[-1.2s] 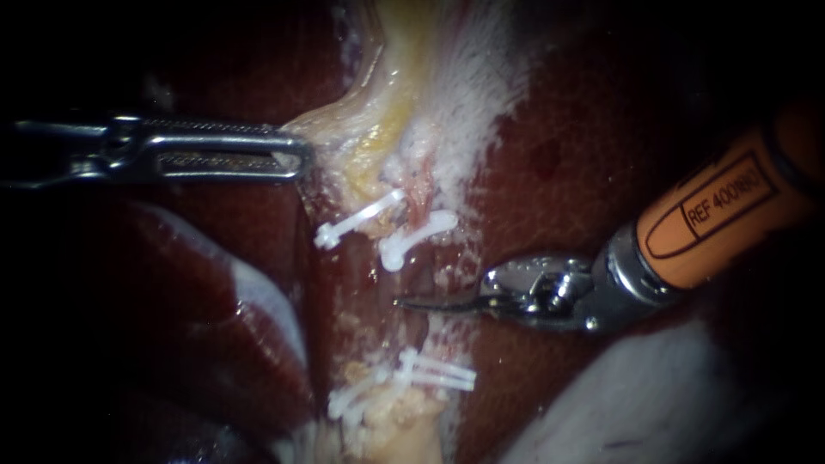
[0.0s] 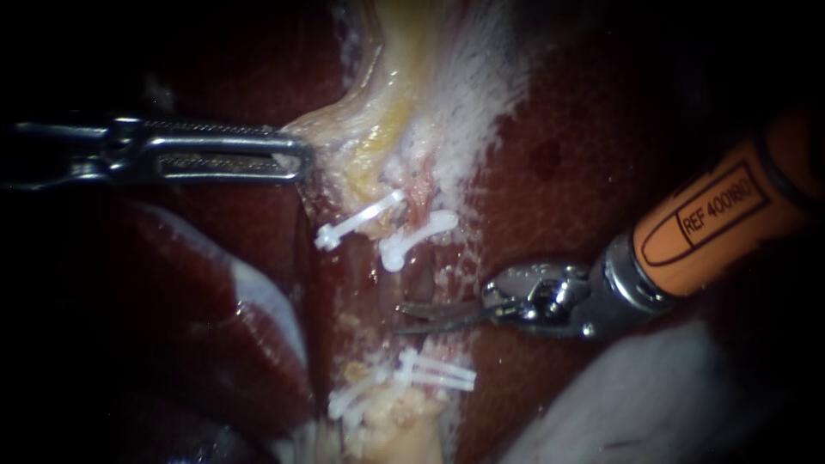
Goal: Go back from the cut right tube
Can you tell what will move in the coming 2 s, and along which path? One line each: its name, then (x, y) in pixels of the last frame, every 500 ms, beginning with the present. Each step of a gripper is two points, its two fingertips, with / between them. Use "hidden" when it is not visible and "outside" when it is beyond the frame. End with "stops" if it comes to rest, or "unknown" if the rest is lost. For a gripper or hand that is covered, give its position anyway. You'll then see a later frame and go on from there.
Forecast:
left gripper: (305, 146)/(311, 165) (302, 147)/(307, 166) (299, 148)/(304, 168) (304, 154)/(309, 173) (325, 175)/(330, 191)
right gripper: (397, 307)/(393, 333) (458, 294)/(469, 345) (491, 265)/(516, 330) (512, 230)/(541, 303) (519, 219)/(547, 293)

